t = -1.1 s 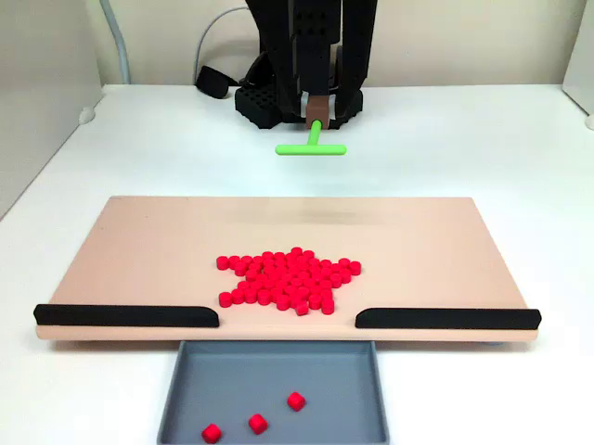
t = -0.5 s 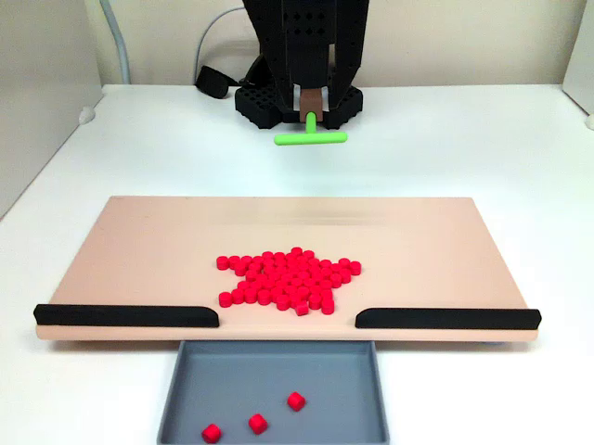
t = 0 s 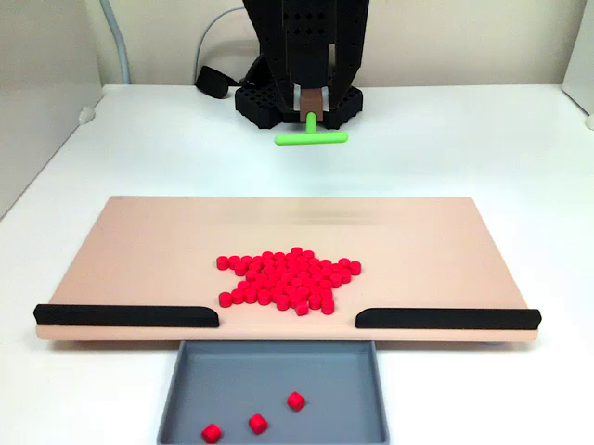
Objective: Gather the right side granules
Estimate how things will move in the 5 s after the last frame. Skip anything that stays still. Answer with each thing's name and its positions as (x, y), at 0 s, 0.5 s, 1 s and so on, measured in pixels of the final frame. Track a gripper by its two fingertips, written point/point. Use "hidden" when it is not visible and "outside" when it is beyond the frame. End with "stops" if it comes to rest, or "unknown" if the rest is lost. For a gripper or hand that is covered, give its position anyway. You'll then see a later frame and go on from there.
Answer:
green T-shaped pusher with brown handle: (311, 121) (311, 122) (313, 126) (278, 140) (243, 155) (213, 181) (185, 209) (157, 238) (149, 248) (163, 248) (178, 248)
gripper: (294, 99)/(308, 100) (294, 99)/(309, 100) (294, 105)/(307, 105) (293, 108)/(307, 109) (213, 137)/(227, 136) (120, 144)/(128, 140) (88, 202)/(99, 196) (98, 236)/(107, 230) (101, 251)/(110, 244) (121, 255)/(129, 248) (140, 257)/(148, 249)

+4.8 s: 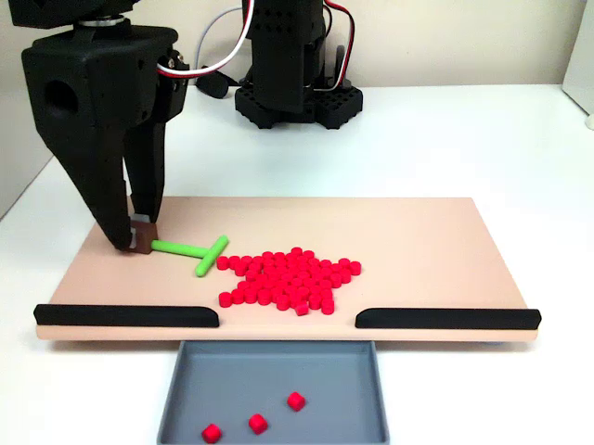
green T-shaped pusher with brown handle: (174, 248) (185, 249) (196, 250) (205, 251) (213, 252) (220, 253) (219, 234) (272, 170) (328, 154) (321, 156) (302, 152)
gripper: (132, 255)/(139, 248) (147, 259)/(155, 250) (157, 260)/(164, 252) (166, 261)/(172, 253) (176, 264)/(182, 255) (179, 262)/(185, 254) (161, 227)/(169, 220) (236, 150)/(251, 149) (306, 134)/(321, 134) (301, 133)/(315, 134) (284, 132)/(297, 133)

